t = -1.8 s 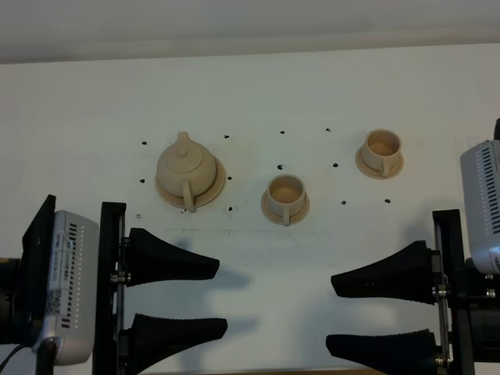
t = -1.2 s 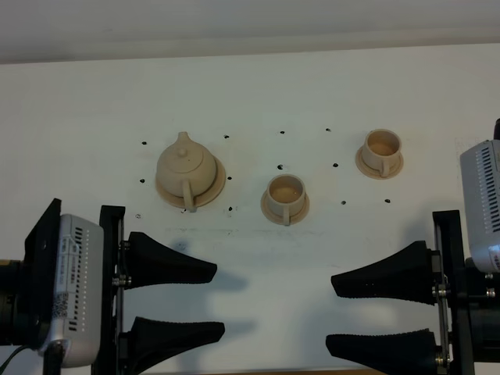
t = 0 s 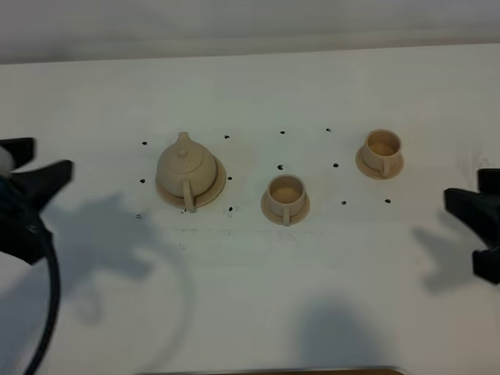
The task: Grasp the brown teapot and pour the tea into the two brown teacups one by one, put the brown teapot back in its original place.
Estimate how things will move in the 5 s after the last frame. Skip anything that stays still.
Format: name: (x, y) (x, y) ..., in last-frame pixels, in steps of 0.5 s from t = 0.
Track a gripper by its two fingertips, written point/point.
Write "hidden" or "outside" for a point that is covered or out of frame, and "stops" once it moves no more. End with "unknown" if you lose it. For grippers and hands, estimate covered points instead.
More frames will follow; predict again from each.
left gripper: (33, 148)/(70, 170) (23, 160)/(45, 189) (13, 172)/(20, 207) (23, 171)/(20, 206) (46, 163)/(38, 193) (75, 165)/(66, 191) (108, 175)/(99, 197) (148, 167)/(148, 178) (166, 178)/(180, 177) (160, 193)/(182, 188) (150, 204)/(179, 199)

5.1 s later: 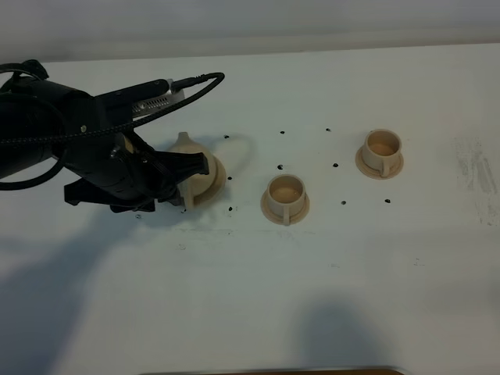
brown teapot: (187, 169) (187, 169) (187, 169) (187, 169) (187, 169) (187, 169) (187, 169) (185, 168) (184, 162) (202, 148) (216, 153)
left gripper: (148, 206)/(178, 201) (153, 198)/(183, 192) (158, 197)/(187, 191) (162, 200)/(190, 195) (167, 201)/(194, 196) (174, 196)/(201, 191) (176, 198)/(201, 194) (180, 196)/(193, 195) (174, 188)/(187, 188) (181, 174)/(192, 177) (184, 172)/(192, 180)

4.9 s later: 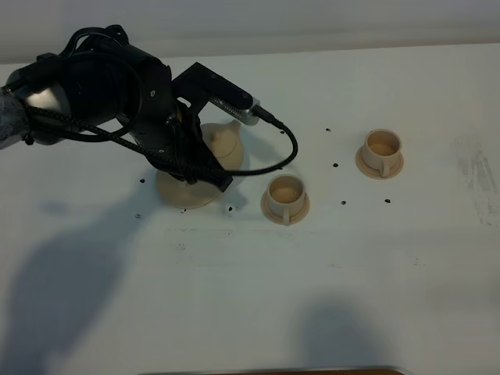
brown teapot: (213, 152) (225, 159) (233, 157) (232, 156) (230, 156) (238, 158) (244, 157) (245, 156) (247, 153) (248, 150) (251, 147)
left gripper: (183, 173)/(191, 180) (190, 170)/(195, 180) (195, 158)/(197, 168) (194, 151)/(195, 161) (193, 145)/(191, 155) (202, 143)/(200, 153) (209, 140)/(205, 149) (213, 136)/(208, 145) (218, 131)/(212, 140) (222, 126)/(216, 135) (226, 122)/(219, 131)

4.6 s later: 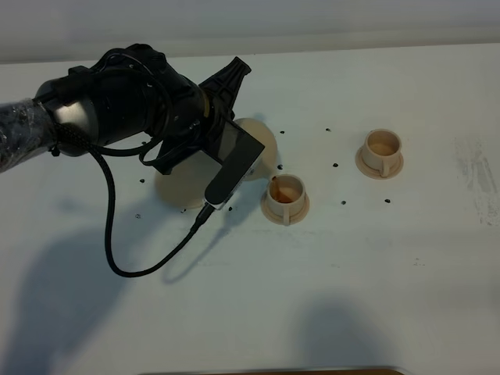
brown teapot: (248, 149) (251, 146) (254, 144) (257, 141) (258, 139) (259, 138) (260, 137) (260, 136) (261, 135) stops
left gripper: (223, 125)/(216, 134) (226, 121)/(220, 130) (230, 118)/(223, 126) (233, 114)/(226, 122) (235, 113)/(228, 120) (237, 111)/(230, 119) (237, 110)/(230, 118) (238, 109)/(230, 116) (238, 108)/(231, 115) stops

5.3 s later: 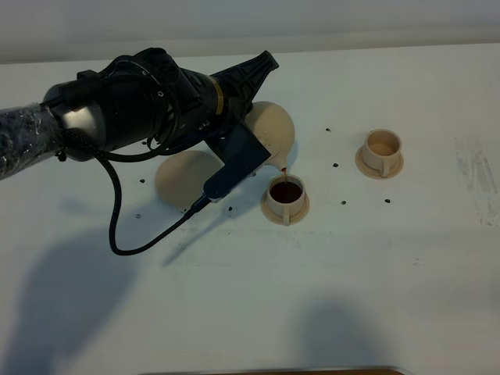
brown teapot: (266, 134) (261, 147) (247, 157) (227, 165) (231, 190) (231, 207) (233, 163) (264, 91) (309, 83) (334, 97) (347, 110)
left gripper: (244, 107)/(237, 115) (234, 123)/(227, 132) (216, 143)/(213, 152) (192, 166)/(194, 176) (196, 200)/(201, 211) (197, 219)/(204, 228) (199, 175)/(205, 184) (227, 99)/(232, 110) (272, 85)/(274, 95) (300, 91)/(299, 102) (315, 95)/(312, 105)

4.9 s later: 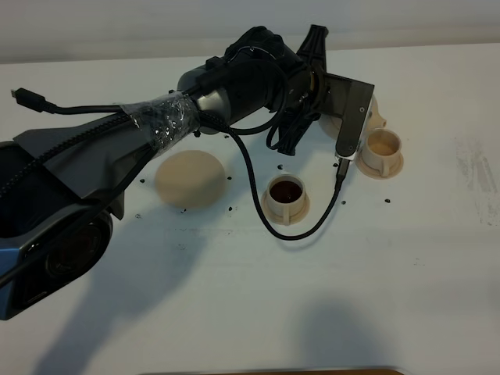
brown teapot: (348, 111) (346, 108) (347, 104) (355, 100) (359, 98) (359, 99) (364, 97) (364, 95) (365, 92) stops
left gripper: (315, 97)/(312, 107) (316, 89)/(312, 99) (320, 82)/(315, 90) (334, 75)/(327, 82) (340, 71)/(333, 79) (342, 72)/(335, 79) (348, 69)/(341, 76) (350, 67)/(343, 74) (352, 64)/(344, 71) (354, 62)/(346, 69) (356, 61)/(348, 67)

